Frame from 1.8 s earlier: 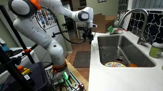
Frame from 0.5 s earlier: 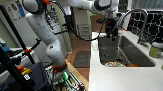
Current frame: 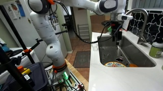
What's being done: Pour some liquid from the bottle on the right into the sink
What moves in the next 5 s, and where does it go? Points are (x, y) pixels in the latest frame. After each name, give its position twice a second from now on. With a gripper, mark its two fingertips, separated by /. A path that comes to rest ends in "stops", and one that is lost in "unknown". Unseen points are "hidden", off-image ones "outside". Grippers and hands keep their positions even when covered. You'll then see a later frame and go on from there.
green-labelled bottle with translucent cap: (162, 68) (162, 68) (162, 68) (162, 68) hidden (162, 68) (162, 68) (162, 68) (162, 66) (162, 65) (162, 65)
gripper: (117, 45)/(113, 42) (131, 61)/(130, 54) (146, 70)/(149, 61) (150, 72)/(155, 64) (162, 83)/outside outside outside outside outside (161, 62)/outside (161, 61)/outside

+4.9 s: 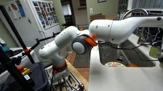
green-labelled bottle with translucent cap: (162, 65) (161, 63) hidden hidden hidden (162, 40) (162, 37) (161, 29) (161, 17) (161, 11) (161, 10)
gripper: (160, 61)/outside (159, 61)/outside outside outside outside outside outside outside outside outside outside

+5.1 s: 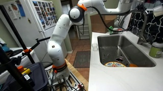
green-labelled bottle with translucent cap: (161, 10) (159, 11) (158, 11) (157, 10) (157, 9) (157, 8) (156, 7) (156, 7) (156, 9) (154, 15) (152, 24)
gripper: outside outside outside outside outside outside outside outside outside outside outside/(162, 20)

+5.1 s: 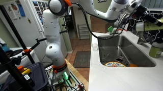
green-labelled bottle with translucent cap: (152, 27) (149, 32) (147, 35) (142, 39) (139, 42) (140, 44) (147, 49) (152, 54) (157, 59) (161, 63) (161, 65)
gripper: (162, 25)/(161, 24) (155, 35)/(154, 32) (154, 35)/(154, 33) (143, 43)/(144, 40) (137, 47)/(140, 44) (137, 49)/(142, 47) (142, 54)/(149, 52) (151, 59)/(161, 58) (158, 59)/outside (160, 61)/outside (160, 61)/outside

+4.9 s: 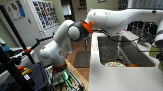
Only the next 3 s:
gripper: (160, 61)/outside (156, 65)/outside (153, 63)/outside (155, 40)/outside (153, 27)/(162, 22) (154, 28)/(154, 23) (156, 28)/(152, 25)

